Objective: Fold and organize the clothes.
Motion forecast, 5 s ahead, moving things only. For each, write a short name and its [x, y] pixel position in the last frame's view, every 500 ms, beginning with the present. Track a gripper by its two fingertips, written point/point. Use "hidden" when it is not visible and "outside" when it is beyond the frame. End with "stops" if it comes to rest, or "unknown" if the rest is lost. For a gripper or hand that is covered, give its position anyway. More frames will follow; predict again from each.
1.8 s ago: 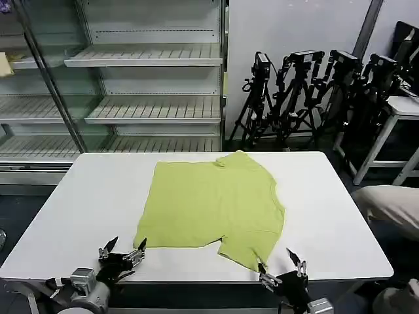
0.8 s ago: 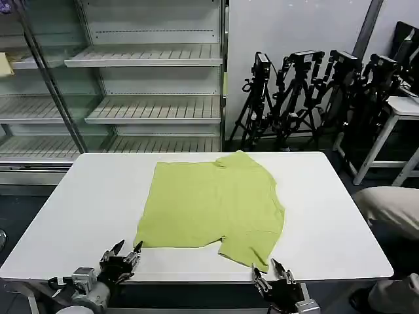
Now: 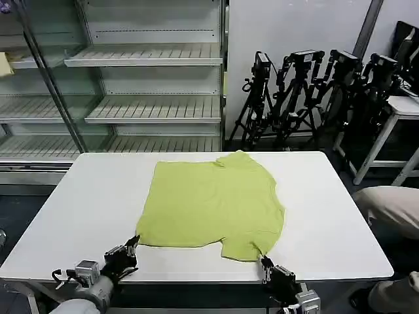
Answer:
lime green T-shirt: [215, 205] [215, 198] [215, 192] [214, 188] [214, 187] [214, 187] [214, 187] [214, 189] [215, 191] [214, 200] [212, 217]
robot's left gripper: [139, 232]/[140, 232] [144, 211]/[144, 211] [149, 198]/[149, 198] [150, 194]/[151, 194] [140, 194]/[160, 194] [138, 191]/[158, 192] [140, 202]/[151, 203] [148, 208]/[148, 208] [150, 211]/[150, 211] [143, 226]/[144, 226] [135, 243]/[135, 243]
robot's right gripper: [260, 247]/[260, 247] [260, 216]/[260, 216] [257, 195]/[257, 195] [257, 185]/[257, 185] [247, 188]/[267, 183] [259, 190]/[280, 186] [271, 204]/[277, 202] [277, 210]/[277, 210] [279, 212]/[279, 212] [281, 227]/[281, 227] [286, 245]/[290, 244]

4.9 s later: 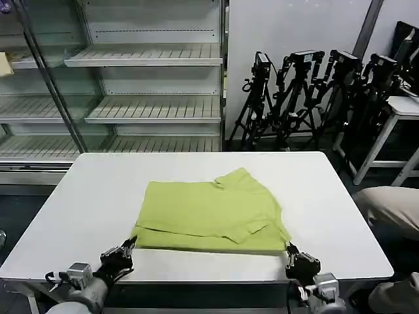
lime green T-shirt: [212, 215] [213, 223] [213, 226] stops
robot's left gripper: [136, 241]/[136, 241] [119, 243]/[143, 246] [124, 214]/[148, 217] [139, 194]/[159, 197] [139, 186]/[158, 188] [142, 188]/[160, 190] [154, 188]/[154, 188] [156, 189]/[157, 190] [153, 189]/[154, 189] [150, 188]/[150, 188] [150, 194]/[150, 194]
robot's right gripper: [287, 242]/[287, 242] [280, 254]/[306, 247] [275, 219]/[301, 214] [256, 183]/[278, 180] [245, 167]/[265, 165] [243, 170]/[261, 169] [249, 173]/[249, 173] [246, 175]/[246, 175] [248, 172]/[248, 172] [250, 171]/[250, 171] [254, 180]/[254, 180]

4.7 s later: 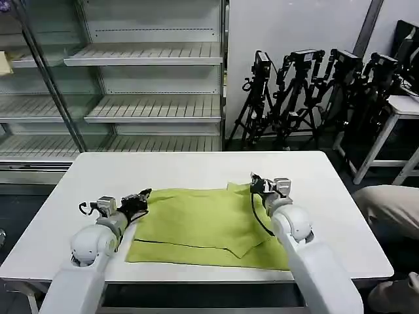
lime green T-shirt: [213, 226] [212, 229] [211, 233] [211, 237] [211, 238] [210, 238] stops
robot's left gripper: [151, 190]/[151, 190] [150, 197]/[150, 197] [148, 209]/[149, 209] [146, 217]/[146, 217] [144, 218]/[144, 218] [145, 219]/[146, 219] [144, 220]/[144, 221] [133, 223]/[154, 226] [131, 227]/[153, 227] [147, 232]/[147, 232] [149, 233]/[149, 233]
robot's right gripper: [252, 173]/[252, 173] [256, 186]/[256, 186] [258, 197]/[258, 197] [262, 205]/[262, 205] [267, 209]/[267, 209] [272, 211]/[272, 211] [275, 216]/[275, 216] [264, 225]/[287, 221] [270, 227]/[294, 223] [274, 229]/[298, 225] [274, 230]/[298, 226]

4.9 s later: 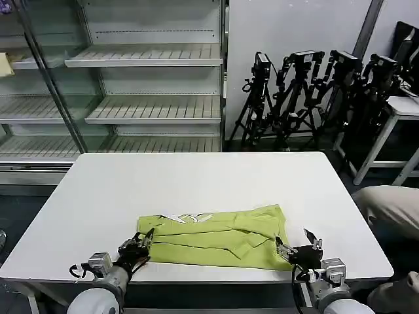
lime green T-shirt: [211, 239] [193, 237] [176, 236] [158, 235] [162, 236] [164, 236] [167, 236] [166, 236] [162, 231] [112, 224] [71, 203]
robot's left gripper: [150, 234]/[150, 234] [122, 223]/[122, 223] [71, 196]/[72, 196] [157, 214]/[157, 214] [177, 212]/[197, 221] [179, 210]/[202, 219] [144, 208]/[168, 213] [142, 221]/[143, 221] [142, 225]/[142, 225] [106, 213]/[107, 213] [49, 175]/[50, 175]

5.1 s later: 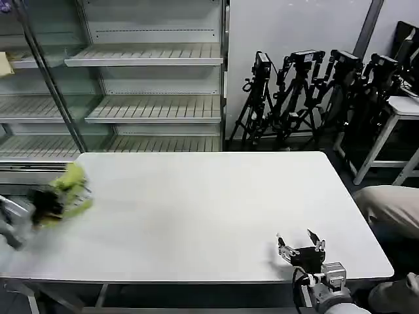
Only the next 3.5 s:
lime green T-shirt: [64, 198] [127, 213] [168, 216] [184, 224] [189, 228] stops
robot's left gripper: [68, 181]/[68, 182] [152, 216]/[153, 216] [170, 201]/[194, 203] [195, 193]/[218, 190] [152, 174]/[176, 175] [119, 175]/[144, 180] [107, 179]/[133, 186] [106, 179]/[133, 186]
robot's right gripper: [277, 230]/[302, 226] [278, 229]/[303, 225] [284, 221]/[310, 216] [285, 208]/[310, 204] [275, 197]/[301, 193] [270, 185]/[296, 180] stops

